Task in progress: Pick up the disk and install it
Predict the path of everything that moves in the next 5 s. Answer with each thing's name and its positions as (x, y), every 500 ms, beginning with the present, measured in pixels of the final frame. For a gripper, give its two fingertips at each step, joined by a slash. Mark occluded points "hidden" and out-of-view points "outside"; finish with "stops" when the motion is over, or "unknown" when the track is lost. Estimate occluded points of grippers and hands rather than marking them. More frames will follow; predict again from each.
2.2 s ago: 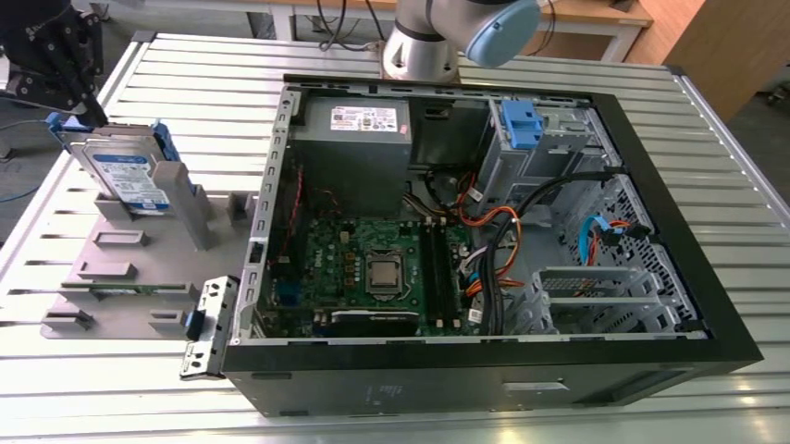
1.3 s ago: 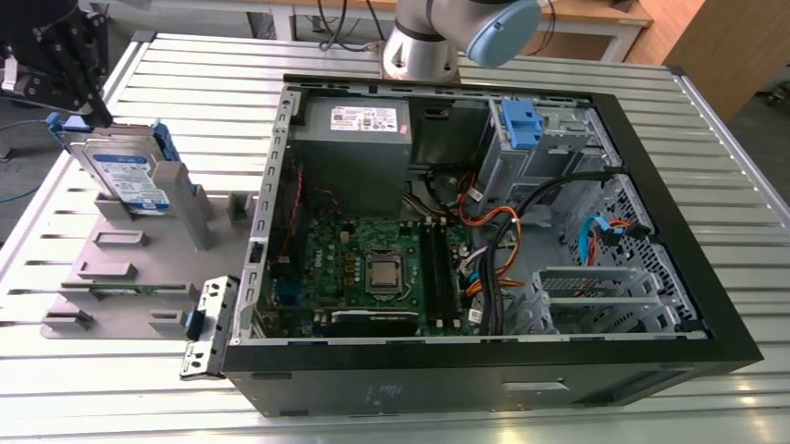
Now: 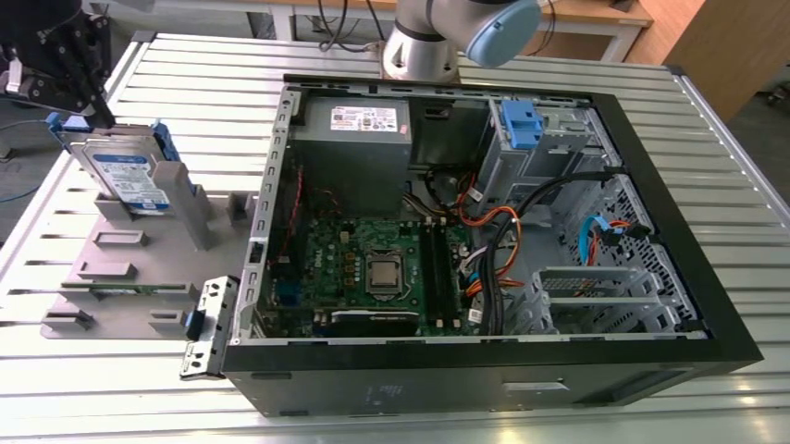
gripper: (112, 134)/(112, 135) (114, 133)/(113, 134) (114, 133)/(114, 134) (114, 134)/(114, 134) (114, 134)/(114, 134) (116, 132)/(112, 136) (119, 126)/(108, 142) (123, 117)/(102, 148) (125, 117)/(102, 152) (128, 123)/(105, 158) (131, 129)/(109, 164)

